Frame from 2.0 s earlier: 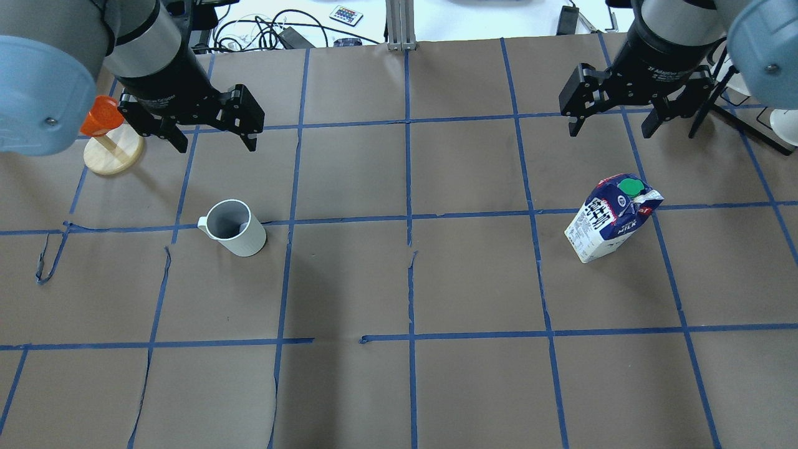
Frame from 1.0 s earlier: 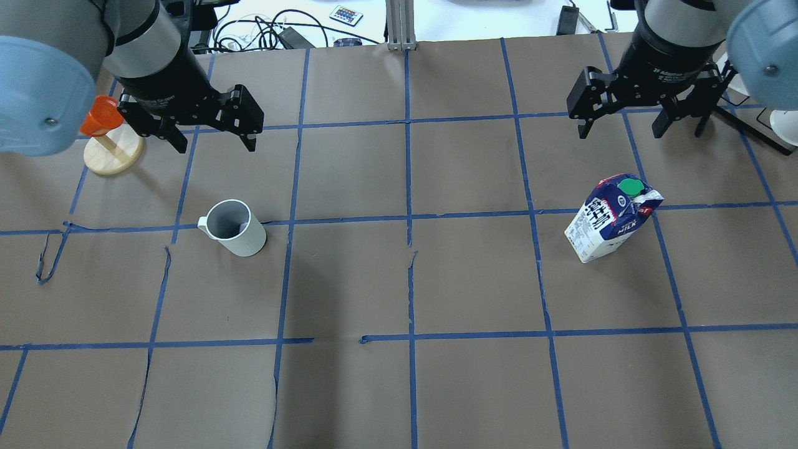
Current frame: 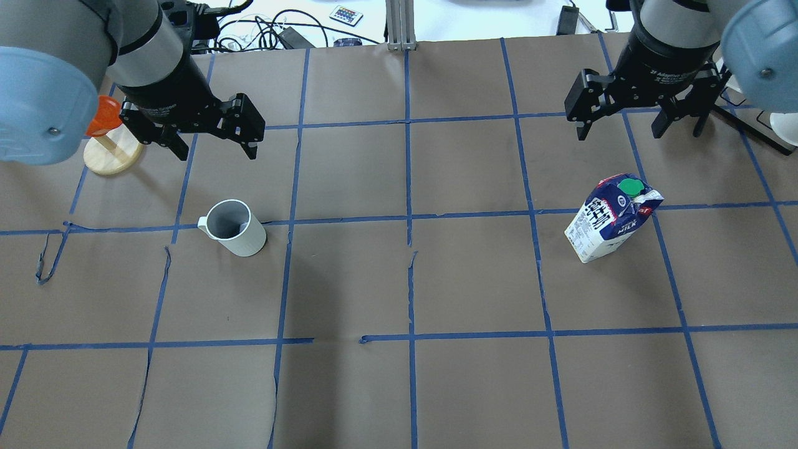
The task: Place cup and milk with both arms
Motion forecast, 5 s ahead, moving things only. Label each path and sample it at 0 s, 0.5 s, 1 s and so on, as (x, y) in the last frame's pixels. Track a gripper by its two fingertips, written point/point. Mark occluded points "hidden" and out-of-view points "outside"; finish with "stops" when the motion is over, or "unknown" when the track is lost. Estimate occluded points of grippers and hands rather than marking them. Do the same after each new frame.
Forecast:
white mug: (234, 228) (234, 228) (234, 228) (234, 228) (234, 228) (235, 228) (235, 226) (257, 203) (301, 182) (361, 161) (392, 151)
robot's left gripper: (190, 156)/(252, 154) (191, 159)/(253, 158) (204, 189)/(261, 190) (200, 215)/(251, 214) (222, 214)/(266, 214) (236, 220)/(268, 220) (251, 219)/(253, 219) (266, 194)/(268, 194) (325, 173)/(328, 173) (387, 149)/(390, 148) (417, 144)/(419, 144)
robot's right gripper: (583, 135)/(652, 133) (583, 135)/(652, 133) (585, 137)/(653, 134) (604, 146)/(672, 143) (611, 156)/(677, 149) (604, 182)/(664, 172) (602, 197)/(658, 183) (606, 196)/(661, 183) (605, 198)/(657, 184) (604, 195)/(652, 180) (606, 198)/(649, 184)

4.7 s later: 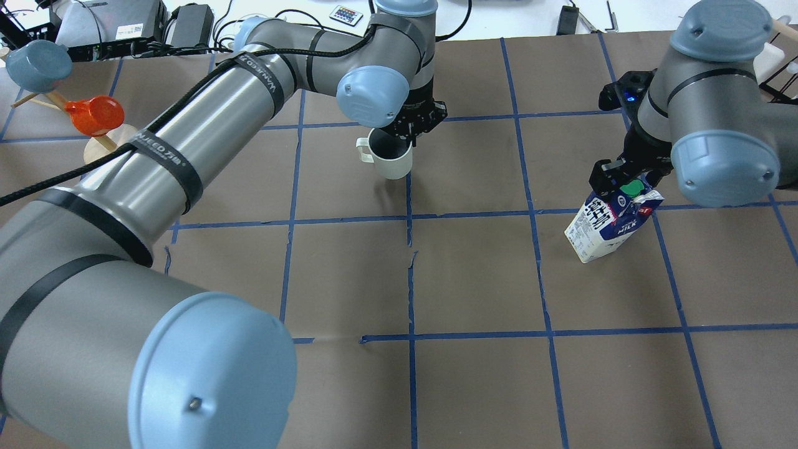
blue and white milk carton: (611, 218) (611, 218) (612, 219) (612, 215) (590, 188) (544, 158) (486, 137) (465, 141) (454, 144) stops
robot's left gripper: (408, 143)/(410, 142) (418, 147)/(420, 146) (412, 144)/(427, 141) (367, 123)/(410, 118) (310, 137)/(355, 137) (256, 172)/(314, 170) (214, 158)/(274, 155) (209, 155)/(268, 151) stops
robot's right gripper: (605, 196)/(649, 182) (606, 198)/(649, 185) (613, 197)/(640, 189) (616, 195)/(636, 189) (597, 166)/(618, 163) (545, 125)/(566, 124) (488, 110)/(508, 108) (461, 115)/(480, 114) (452, 118)/(471, 118) (449, 115)/(468, 115) (442, 116)/(463, 117)

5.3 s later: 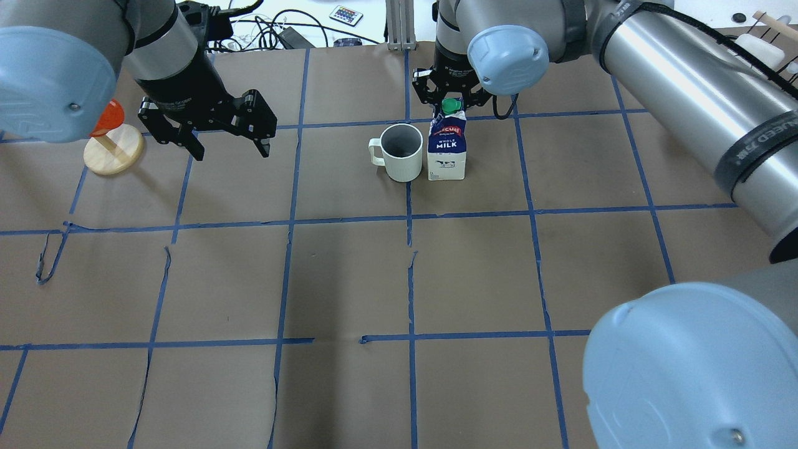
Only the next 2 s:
robot's right gripper: (440, 114)/(462, 116) (430, 105)/(477, 107) (458, 95)/(512, 98) (533, 110)/(596, 112) (562, 120)/(630, 119)

